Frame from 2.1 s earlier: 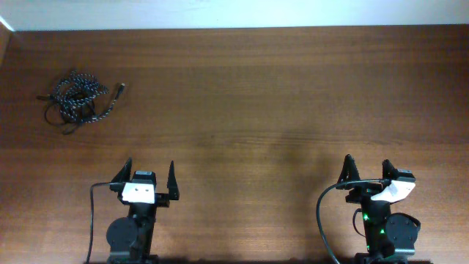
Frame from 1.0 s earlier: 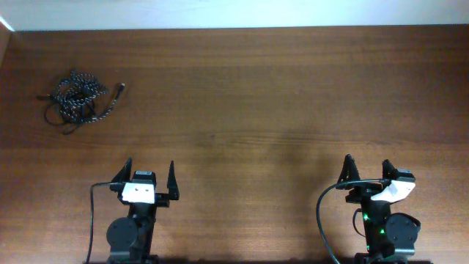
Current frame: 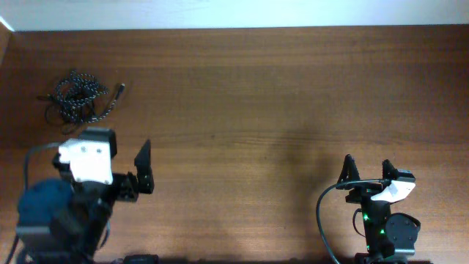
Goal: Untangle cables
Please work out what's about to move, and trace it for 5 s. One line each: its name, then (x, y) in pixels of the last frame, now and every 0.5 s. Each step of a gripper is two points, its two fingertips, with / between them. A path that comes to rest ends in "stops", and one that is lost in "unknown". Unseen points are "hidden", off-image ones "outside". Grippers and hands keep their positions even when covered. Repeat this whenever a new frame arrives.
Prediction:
black-and-white braided cable: (82, 98) (82, 98) (82, 98) (82, 97) (78, 86) (90, 80) (112, 79) (135, 78) (168, 94) (206, 118) (225, 133)
black cable: (70, 109) (70, 109) (70, 109) (70, 109) (70, 99) (82, 96) (102, 98) (122, 100) (154, 115) (192, 135) (220, 146)
thin black cable: (74, 110) (74, 110) (74, 110) (74, 110) (75, 101) (89, 101) (110, 108) (131, 115) (160, 126) (193, 138) (204, 150)
robot's left gripper: (96, 135)/(149, 140) (102, 116)/(145, 98) (14, 129)/(25, 83) (49, 127)/(58, 97) (78, 109)/(78, 108) (80, 19)/(81, 18) (112, 22)/(112, 22) (134, 58)/(135, 57) (155, 114)/(155, 113) (180, 152)/(181, 151) (204, 137)/(205, 136)
robot's right gripper: (349, 156)/(384, 160) (349, 156)/(384, 160) (349, 156)/(384, 160) (349, 156)/(384, 160) (349, 156)/(384, 160) (349, 156)/(384, 160) (349, 156)/(384, 160) (349, 156)/(384, 160) (345, 155)/(377, 160) (308, 176)/(318, 167) (268, 177)/(267, 177)

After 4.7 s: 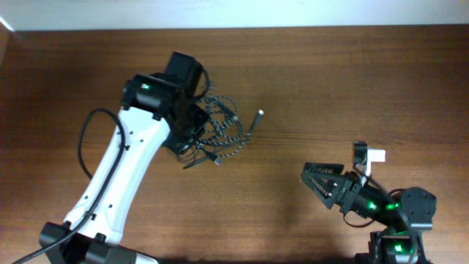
black-and-white braided cable: (218, 126) (229, 136) (239, 147) (249, 157) (250, 157) (230, 154) (209, 151) (185, 149) (167, 148) stops
black cable: (205, 142) (228, 147) (250, 153) (273, 158) (276, 156) (305, 142) (333, 134) (359, 135) (384, 131) (414, 114) hidden
thin black cable: (204, 142) (204, 154) (204, 166) (204, 177) (205, 177) (207, 176) (204, 175) (194, 173) (186, 172) stops
robot's left gripper: (194, 139)/(195, 138) (204, 138)/(205, 137) (170, 136)/(183, 129) (153, 161)/(187, 137) (222, 173)/(227, 167) (118, 156)/(118, 156) (93, 167)/(94, 164) (90, 176)/(96, 163) (85, 189)/(101, 152) stops
robot's right gripper: (303, 173)/(305, 165) (258, 160)/(257, 166) (247, 157)/(247, 157) (280, 158)/(280, 158) (281, 156)/(281, 156) (366, 118)/(366, 118) (419, 118)/(419, 118) (416, 121)/(416, 121) (412, 123)/(412, 123) (421, 103)/(421, 103) outside

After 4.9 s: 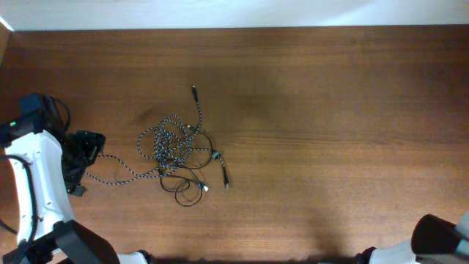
black-and-white braided cable: (167, 148) (167, 148) (167, 148) (167, 148) (167, 148) (175, 145) (181, 141) (172, 138) (157, 136) (149, 135) (150, 138)
robot's left gripper: (86, 189)/(101, 152) (86, 189)/(101, 152) (85, 188)/(101, 152) (85, 188)/(101, 151) (85, 188)/(101, 151) (136, 142)/(159, 121) (151, 159)/(180, 144) (164, 86)/(164, 86) (135, 126)/(137, 126) (142, 120)/(143, 120) (143, 121)/(144, 121)
robot's right gripper: outside outside (458, 1)/outside outside (293, 86)/(336, 67) (328, 108)/(380, 84) (324, 111)/(374, 89) (319, 115)/(368, 90) (292, 133)/(324, 108) (218, 176)/(230, 158) (190, 175)/(198, 168)

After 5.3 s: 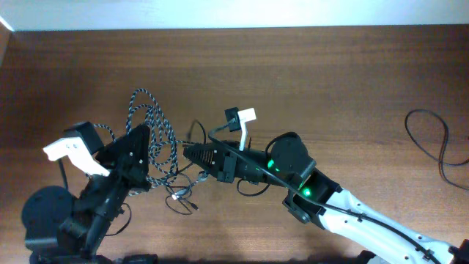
black-and-white braided cable: (151, 141) (190, 146) (254, 130) (285, 129) (295, 131) (275, 132) (248, 132) (245, 133) (252, 135) (259, 137) (263, 139)
thin black cable: (182, 176) (239, 118) (283, 97) (299, 104) (298, 116) (287, 118) (272, 120) (271, 124) (274, 128) (278, 132) (282, 133)
robot's left gripper: (146, 126)/(146, 126) (115, 180)/(133, 164) (154, 171)/(174, 150) (178, 168)/(196, 155) (253, 143)/(282, 142) (267, 141)/(294, 146) (252, 141)/(252, 141) (224, 117)/(224, 117) (202, 124)/(228, 123) (228, 139)/(249, 135) (227, 141)/(250, 136)
robot's right gripper: (185, 152)/(185, 151) (337, 14)/(337, 14) (293, 45)/(293, 45) (363, 25)/(410, 35) (374, 48)/(411, 57) (319, 111)/(342, 109) (317, 115)/(339, 113) (276, 126)/(291, 128) (330, 123)/(340, 125) (279, 116)/(298, 121) (299, 130)/(307, 134)

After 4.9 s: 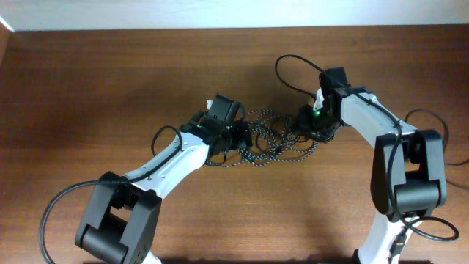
black-and-white braided cable: (265, 139) (256, 141) (254, 151) (254, 155) (254, 153) (254, 154) (194, 153) (176, 154) (156, 137) (161, 145) (162, 152)
thin black cable: (281, 133) (282, 130) (275, 127) (274, 113) (279, 108) (281, 110) (303, 141) (309, 147) (342, 105) (453, 35) (465, 98)
robot's left gripper: (227, 141)/(250, 136) (228, 140)/(246, 135) (191, 116)/(213, 111) (193, 131)/(220, 131) (215, 153)/(249, 150) (240, 170)/(260, 154) (159, 156)/(159, 156) (141, 162)/(141, 162) (126, 150)/(126, 150) (128, 156)/(128, 156) (128, 164)/(128, 164)
robot's right gripper: (292, 128)/(308, 135) (306, 104)/(306, 104) (283, 95)/(283, 95) (284, 74)/(284, 74) (292, 69)/(292, 69) (295, 77)/(295, 77) (334, 110)/(334, 110) (342, 133)/(342, 133) (377, 86)/(377, 86) outside outside

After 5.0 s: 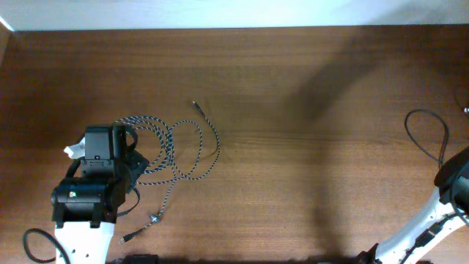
black-and-white braided cable: (162, 153) (163, 141) (264, 73) (325, 57) (359, 76) (366, 80) stops
thin black cable: (465, 103) (462, 92) stops
robot's left gripper: (128, 165)/(128, 165) (132, 152)/(132, 152) (196, 63)/(196, 63) (374, 10)/(375, 10) (342, 83)/(374, 81) (95, 22)/(138, 2) outside outside outside outside outside
robot's right gripper: outside (459, 48)/outside (436, 104)/outside (462, 106)/outside (452, 105)/outside (420, 119)/outside (398, 237)/outside outside outside (356, 157)/(403, 148) (352, 160)/(393, 157)

